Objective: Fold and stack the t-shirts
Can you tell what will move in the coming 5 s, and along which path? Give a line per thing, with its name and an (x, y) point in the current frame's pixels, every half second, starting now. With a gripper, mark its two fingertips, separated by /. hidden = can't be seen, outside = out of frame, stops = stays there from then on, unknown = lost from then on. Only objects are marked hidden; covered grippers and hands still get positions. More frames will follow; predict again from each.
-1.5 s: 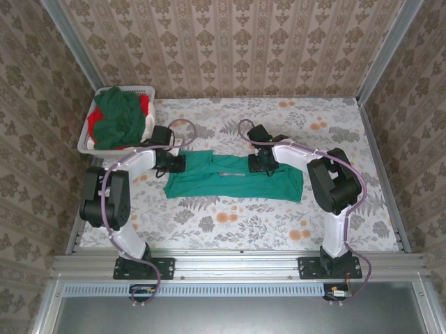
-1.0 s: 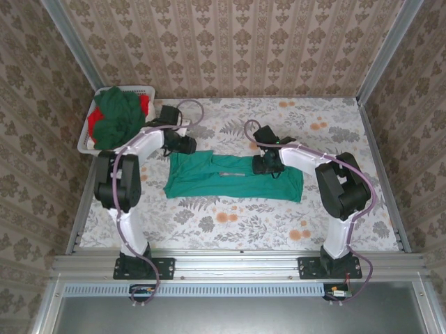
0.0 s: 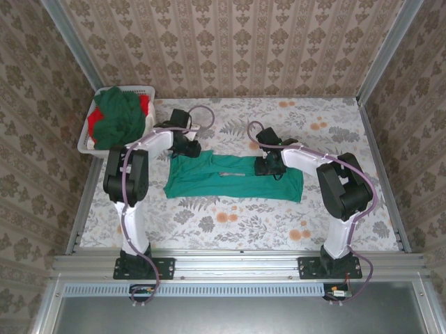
robot's left gripper: (192, 151)/(197, 153) (194, 152)/(194, 152) (195, 182)/(195, 182) (190, 180)/(201, 183) (196, 182)/(201, 183) (186, 195)/(192, 196) (179, 184)/(188, 184) (175, 173)/(184, 173) (180, 168)/(180, 168) (177, 164)/(177, 164) (178, 158)/(178, 158)
robot's right gripper: (260, 171)/(270, 170) (261, 172)/(272, 171) (261, 173)/(272, 173) (260, 171)/(271, 171) (247, 171)/(258, 171) (235, 167)/(246, 167) (212, 184)/(223, 182) (208, 177)/(218, 174) (214, 174)/(217, 173) (216, 171)/(217, 171) (218, 163)/(218, 163)

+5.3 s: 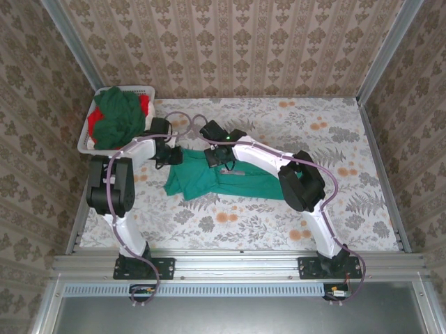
robot's left gripper: (176, 161)/(179, 161) (169, 154)/(179, 153) (173, 151)/(176, 151) (170, 151)/(171, 151) (168, 149)/(171, 149) (177, 139)/(190, 141) (218, 163)/(223, 168) (216, 171)/(216, 172) (214, 177)/(215, 178) (205, 161)/(218, 175) (184, 157)/(203, 162)
robot's right gripper: (216, 159)/(217, 159) (218, 171)/(224, 169) (246, 161)/(255, 160) (269, 162)/(278, 162) (276, 169)/(283, 169) (273, 163)/(282, 163) (278, 170)/(286, 171) (281, 169)/(290, 171) (283, 168)/(292, 170) (291, 174)/(296, 175) (283, 167)/(290, 169)

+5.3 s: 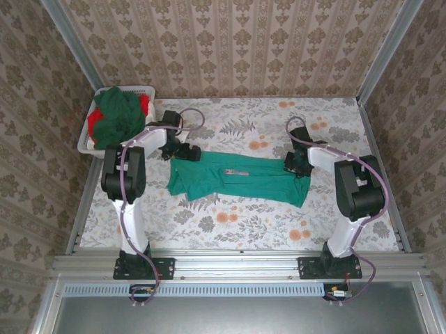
robot's left gripper: (175, 156)/(196, 159) (177, 150)/(198, 153) (184, 158)/(205, 159) (222, 129)/(239, 130) (216, 129)/(235, 132) (236, 129)/(252, 131) (239, 125)/(255, 124) (177, 126)/(192, 116) (159, 168)/(174, 157) (198, 222)/(214, 223) (200, 228)/(210, 230)
robot's right gripper: (289, 169)/(296, 171) (284, 169)/(293, 172) (272, 174)/(281, 175) (264, 196)/(277, 197) (268, 193)/(279, 193) (253, 206)/(265, 207) (245, 199)/(260, 200) (258, 227)/(266, 227) (257, 220)/(268, 220) (257, 221)/(269, 222) (256, 226)/(267, 226)

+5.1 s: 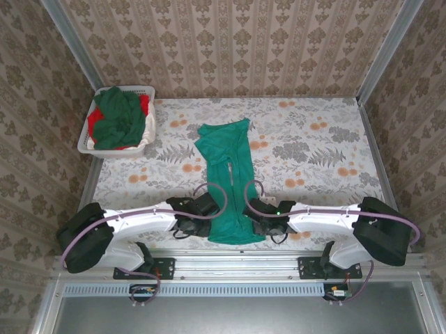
robot's left gripper: (200, 228)/(206, 230) (205, 223)/(215, 224) (218, 221)/(221, 222) (210, 222)/(218, 224) (189, 220)/(201, 220) (186, 226)/(200, 226) (187, 225)/(201, 224) (191, 227)/(204, 227) (202, 231)/(216, 232) (205, 232)/(213, 232) (213, 232)/(219, 233)
robot's right gripper: (258, 226)/(267, 226) (260, 226)/(267, 226) (261, 226)/(267, 226) (259, 226)/(267, 226) (261, 227)/(272, 227) (242, 217)/(251, 215) (240, 219)/(240, 218) (232, 220)/(243, 218) (267, 232)/(279, 232) (266, 232)/(277, 232) (257, 230)/(267, 230)

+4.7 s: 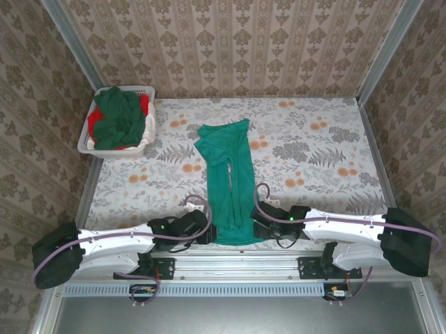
teal t-shirt: (230, 181) (230, 181) (229, 176) (227, 166) (227, 161) (226, 159) (228, 160) (231, 162) stops
robot's left gripper: (206, 231)/(215, 232) (220, 233)/(222, 233) (212, 219)/(212, 219) (208, 180)/(208, 180) (203, 168)/(207, 167) (192, 158)/(200, 154) (197, 172)/(208, 173) (196, 169)/(206, 170) (205, 170)/(215, 176) (209, 173)/(216, 182) (214, 147)/(219, 152)
robot's right gripper: (258, 229)/(269, 229) (258, 230)/(263, 230) (255, 219)/(255, 219) (248, 177)/(248, 177) (244, 158)/(244, 158) (251, 154)/(260, 155) (245, 171)/(253, 171) (256, 182)/(257, 182) (257, 188)/(262, 188) (253, 165)/(260, 166) (256, 170)/(260, 170)

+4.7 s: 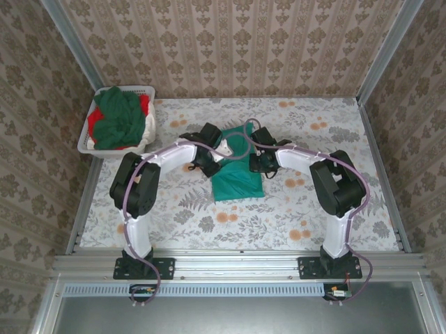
robot's left gripper: (213, 169)/(214, 171) (207, 142)/(220, 149) (182, 159)/(202, 163) (189, 171)/(203, 170) (204, 170)/(215, 167) (214, 173)/(224, 172) (220, 187)/(223, 187) (220, 190)/(220, 190) stops
robot's right gripper: (254, 167)/(259, 167) (258, 172)/(263, 172) (236, 166)/(252, 162) (221, 159)/(234, 148) (228, 149)/(229, 148) (239, 147)/(250, 143) (255, 169)/(267, 168) (260, 164)/(261, 164) (260, 158)/(263, 157) (259, 161)/(268, 159) (260, 166)/(271, 165)

